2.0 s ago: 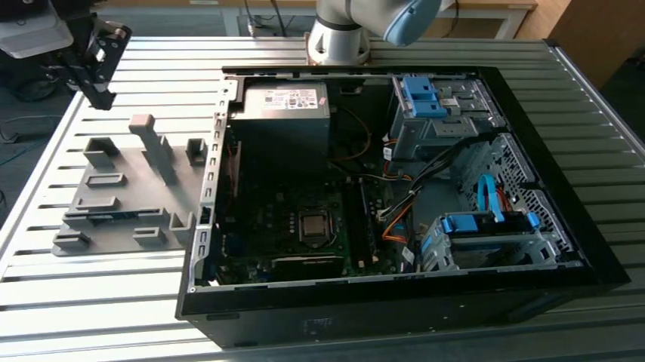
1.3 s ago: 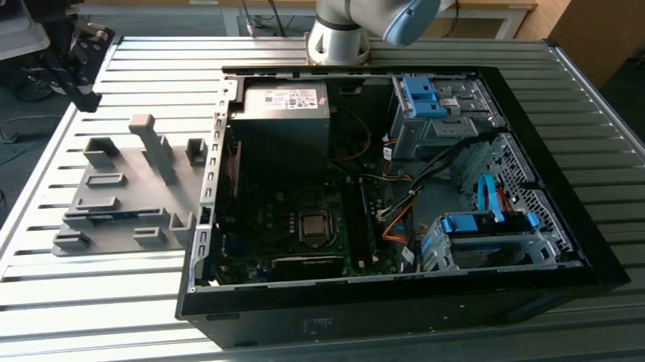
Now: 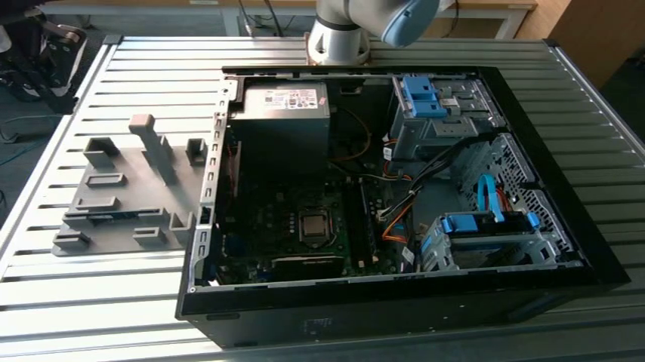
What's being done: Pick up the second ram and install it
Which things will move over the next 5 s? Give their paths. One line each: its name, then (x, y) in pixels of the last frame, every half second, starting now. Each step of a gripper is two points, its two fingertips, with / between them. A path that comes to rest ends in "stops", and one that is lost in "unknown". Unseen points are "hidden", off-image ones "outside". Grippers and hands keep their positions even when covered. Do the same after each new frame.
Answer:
gripper: (71, 110)/(70, 110) (65, 111)/(64, 111) (60, 111)/(59, 111) stops

